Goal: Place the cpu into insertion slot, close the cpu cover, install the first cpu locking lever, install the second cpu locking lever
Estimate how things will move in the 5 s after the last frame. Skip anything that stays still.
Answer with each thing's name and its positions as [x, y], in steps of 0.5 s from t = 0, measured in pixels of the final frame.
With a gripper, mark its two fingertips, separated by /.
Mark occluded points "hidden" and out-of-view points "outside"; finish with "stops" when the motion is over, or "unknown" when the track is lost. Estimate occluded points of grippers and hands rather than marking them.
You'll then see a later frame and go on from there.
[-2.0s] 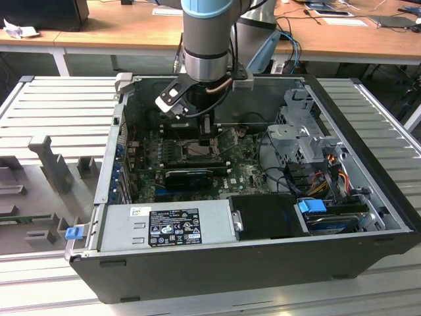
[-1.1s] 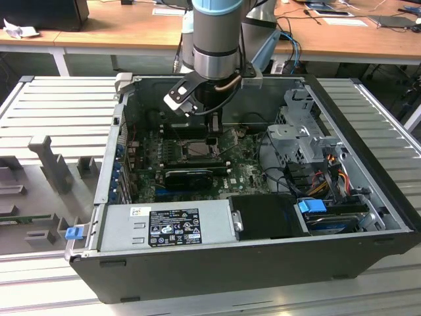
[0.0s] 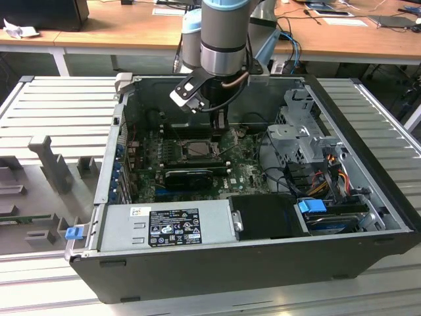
gripper: [216, 142]/[216, 142] [217, 139]/[217, 139] [220, 138]/[220, 138] [224, 135]/[224, 135] [227, 135]/[227, 135] [230, 135]/[230, 135] [237, 135]/[237, 135] [246, 135]/[246, 135] [246, 138]/[246, 137] [244, 139]/[244, 139] [242, 139]/[242, 138]

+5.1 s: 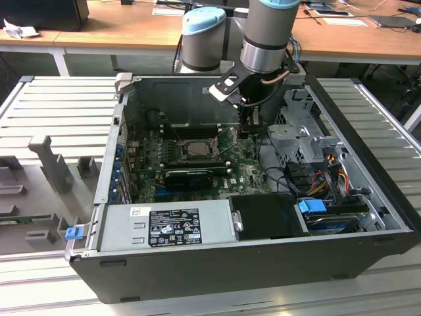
metal CPU cover: [226, 140] [225, 140] [224, 139] [222, 139] [220, 138] [217, 138] [215, 138] [212, 138] [211, 139] [207, 141] [203, 143]
gripper: [242, 139]/[242, 138] [240, 139]/[240, 138] [239, 139]/[239, 138] [236, 139]/[236, 139] [232, 139]/[232, 139] [225, 139]/[225, 139] [220, 139]/[220, 139] [218, 139]/[218, 139] [216, 141]/[216, 141] [212, 144]/[212, 144] [203, 145]/[203, 145]

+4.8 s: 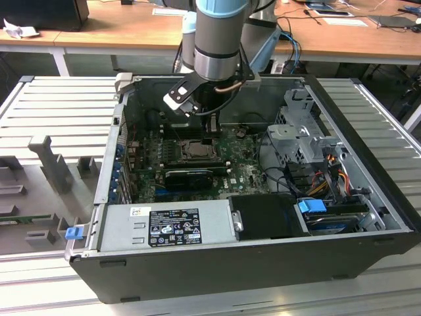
gripper: [206, 144]/[206, 144] [202, 145]/[202, 145] [198, 145]/[198, 145] [196, 145]/[196, 145] [195, 143]/[195, 143] [196, 137]/[196, 136] [196, 129]/[196, 128] stops

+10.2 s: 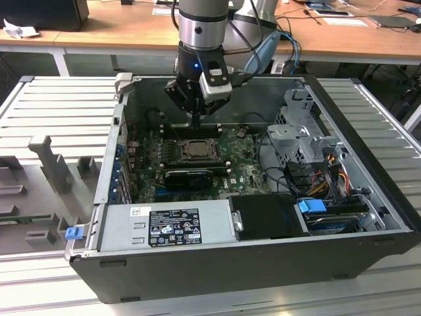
gripper: [196, 128]/[196, 128] [196, 128]/[196, 128] [196, 125]/[196, 125] [197, 125]/[196, 126] [196, 126]/[196, 126] [191, 126]/[191, 126] [188, 127]/[188, 127] [187, 128]/[186, 128] [186, 129]/[186, 129] [183, 130]/[183, 130] [177, 130]/[177, 130]

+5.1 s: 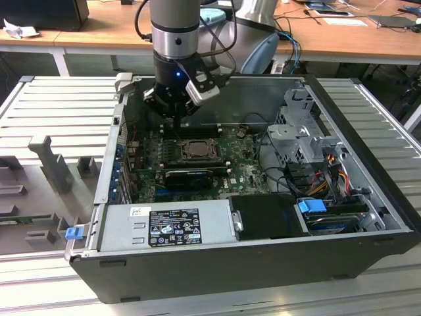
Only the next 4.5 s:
gripper: [176, 130]/[176, 130] [170, 131]/[170, 131] [166, 131]/[166, 131] [165, 132]/[165, 132] [163, 132]/[163, 132] [162, 130]/[161, 130] [162, 125]/[162, 125] [167, 125]/[167, 125] stops

